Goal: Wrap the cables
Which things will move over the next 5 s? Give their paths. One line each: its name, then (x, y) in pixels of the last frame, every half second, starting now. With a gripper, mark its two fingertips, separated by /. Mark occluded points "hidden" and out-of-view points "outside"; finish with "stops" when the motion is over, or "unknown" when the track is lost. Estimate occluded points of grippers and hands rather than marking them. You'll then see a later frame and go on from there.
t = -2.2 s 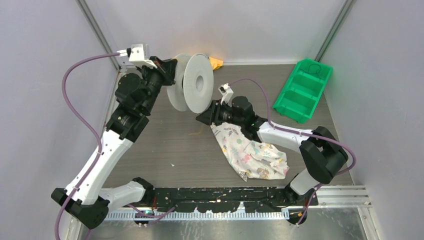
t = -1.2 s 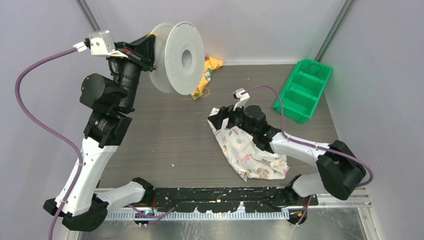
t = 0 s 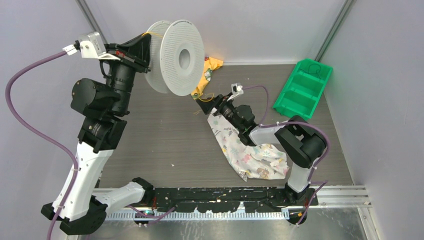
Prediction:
white plastic spool: (174, 58) (173, 58) (173, 58) (173, 58) (173, 58) (173, 61) (180, 72) (190, 87) (192, 98) (194, 97) (196, 86)
thin yellow cable: (179, 74) (178, 75) (178, 75) (178, 74) (177, 76) (178, 85) (183, 99) (192, 91) (202, 88) (201, 88) (198, 84)
robot's left gripper: (146, 33)/(147, 33) (144, 33)/(146, 33) (144, 33)/(145, 33) (144, 33)/(145, 33) (144, 33)/(145, 33) (143, 35)/(145, 35) (172, 50)/(173, 50) (183, 60)/(185, 60) (194, 75)/(195, 76) (189, 73)/(190, 74) (185, 59)/(186, 59)
robot's right gripper: (198, 100)/(207, 98) (200, 99)/(202, 99) (197, 100)/(203, 100) (196, 100)/(202, 100) (194, 99)/(194, 99) (194, 110)/(194, 110) (186, 116)/(186, 116) (189, 91)/(189, 91) (211, 66)/(211, 66) (217, 79)/(218, 79) (210, 92)/(210, 92)

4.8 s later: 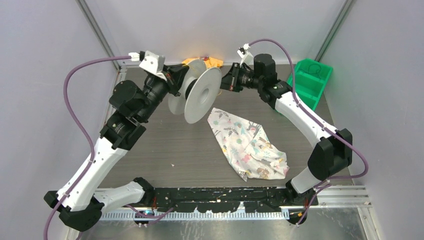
white plastic spool: (195, 91) (196, 78) (194, 71) (192, 74) (188, 76) (183, 65) (178, 56) (175, 51) (174, 49) (174, 49) (177, 50)
thin yellow cable: (197, 86) (197, 81) (195, 82) (192, 83) (188, 80) (180, 65) (175, 55) (171, 51) stops
robot's left gripper: (186, 65)/(188, 65) (178, 52)/(179, 52) (170, 52)/(171, 52) (170, 63)/(171, 63) (164, 62)/(165, 61) (158, 48)/(159, 48) (146, 37)/(147, 37) (142, 35)/(143, 34) (142, 35)/(143, 34) (142, 35)/(143, 34) (149, 36)/(150, 36)
robot's right gripper: (215, 86)/(215, 86) (202, 98)/(202, 98) (200, 97)/(200, 97) (202, 104)/(202, 104) (198, 105)/(203, 107) (209, 95)/(219, 89) (214, 91)/(226, 83) (201, 83)/(208, 74) (194, 83)/(198, 71) (190, 78)/(191, 74) (184, 83)/(184, 83)

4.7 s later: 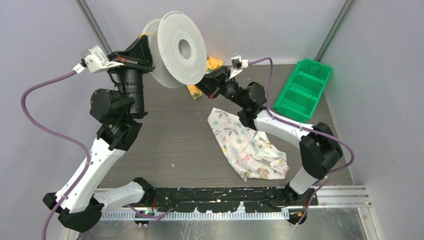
white plastic spool: (174, 50) (179, 51) (185, 56) (191, 62) (196, 66) (199, 70) (198, 88) (197, 102) (196, 116) (197, 120) (195, 120)
thin yellow cable: (170, 50) (174, 50) (182, 56) (189, 62) (196, 66) (198, 71) (198, 89) (197, 104) (196, 118) stops
robot's left gripper: (143, 35)/(144, 35) (153, 37)/(155, 36) (165, 42)/(167, 42) (177, 54)/(178, 54) (185, 57)/(186, 57) (192, 61)/(193, 61) (198, 73)/(199, 74) (205, 95)/(205, 96) (204, 104)/(204, 105) (203, 103)/(204, 104) (199, 100)/(199, 101)
robot's right gripper: (189, 78)/(189, 78) (180, 86)/(180, 86) (178, 82)/(178, 82) (179, 80)/(179, 80) (183, 85)/(183, 85) (189, 82)/(189, 82) (189, 94)/(189, 94) (194, 109)/(194, 109) (197, 118)/(197, 112) (200, 114)/(200, 110) (215, 110)/(224, 92)

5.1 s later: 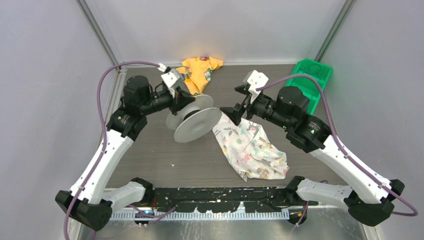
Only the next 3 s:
white plastic spool: (193, 118) (197, 117) (196, 118) (194, 120) (190, 121) (189, 124) (189, 126)
thin yellow cable: (193, 117) (197, 117) (196, 118) (194, 120) (190, 121) (189, 124) (189, 126)
robot's left gripper: (194, 97)/(195, 98) (191, 93)/(191, 93) (193, 97)/(193, 97) (185, 103)/(185, 103) (181, 107)/(181, 106) (177, 113)/(178, 107) (160, 112)/(168, 106)
robot's right gripper: (221, 106)/(235, 88) (240, 92)/(259, 80) (243, 91)/(263, 80) (243, 91)/(262, 81) (243, 91)/(262, 81) (243, 92)/(262, 81) (246, 90)/(267, 82)

